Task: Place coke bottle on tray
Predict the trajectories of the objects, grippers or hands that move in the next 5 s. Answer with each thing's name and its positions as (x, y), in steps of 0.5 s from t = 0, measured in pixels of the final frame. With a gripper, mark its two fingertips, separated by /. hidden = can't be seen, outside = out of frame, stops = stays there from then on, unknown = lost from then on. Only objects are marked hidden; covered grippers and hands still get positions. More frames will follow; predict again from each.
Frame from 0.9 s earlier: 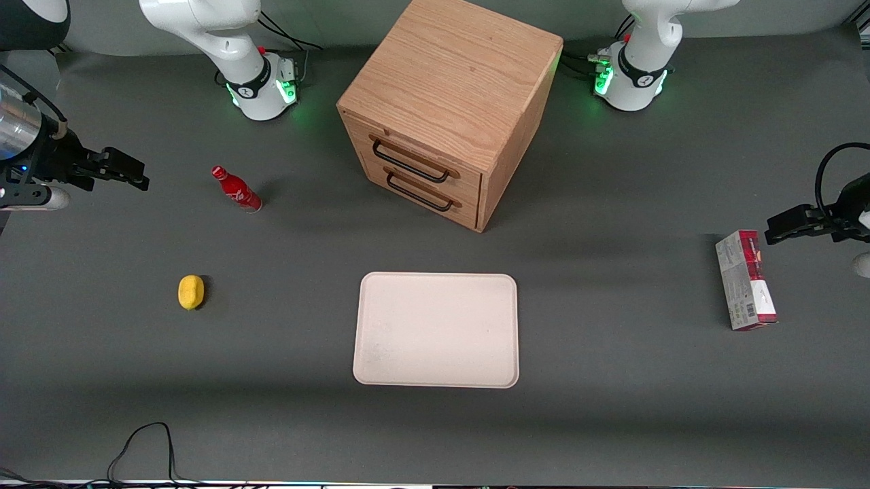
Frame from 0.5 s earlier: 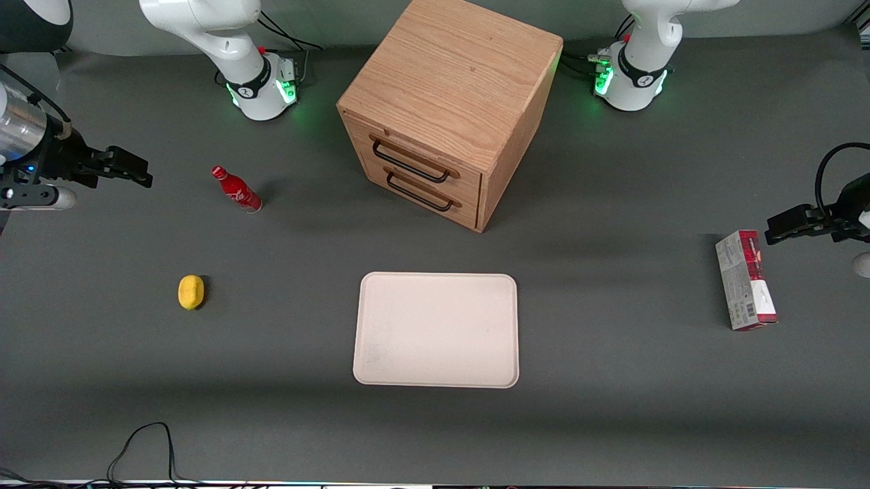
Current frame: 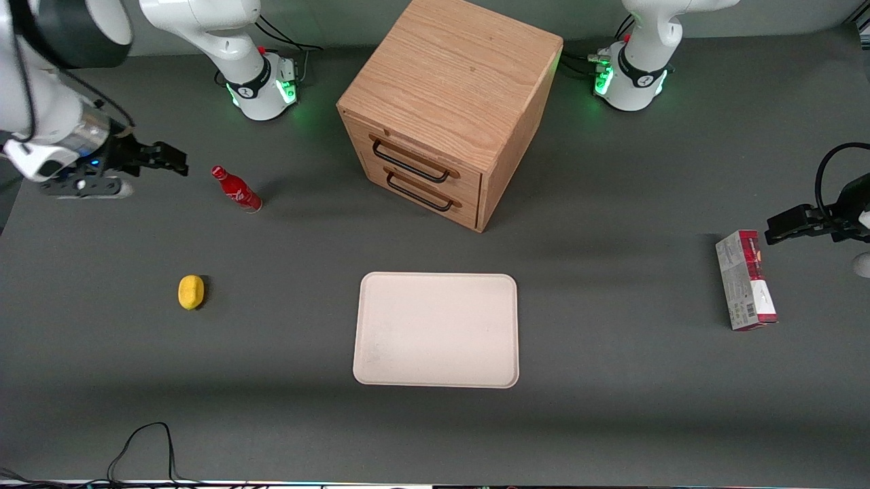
red coke bottle: (238, 190) (238, 190) (238, 190) (238, 190) (240, 190) (233, 196) (215, 225) (238, 261) (327, 307) (364, 342) (372, 351)
gripper: (141, 172)/(185, 171) (187, 168)/(224, 168) (200, 173)/(235, 172) (205, 179)/(239, 178) (220, 180)/(234, 180) (214, 184)/(228, 183) (178, 203)/(195, 201) (196, 248)/(215, 244) (307, 298)/(325, 293) (344, 336)/(360, 330) (353, 341)/(369, 335)

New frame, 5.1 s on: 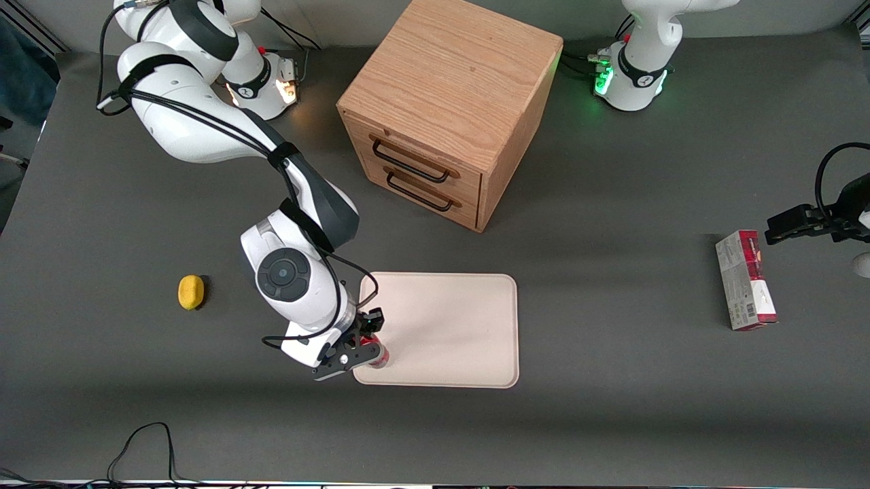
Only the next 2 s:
gripper: (353, 341)/(369, 335) (347, 347)/(375, 338) (319, 346)/(363, 336) (209, 270)/(255, 269) (123, 197)/(169, 196)

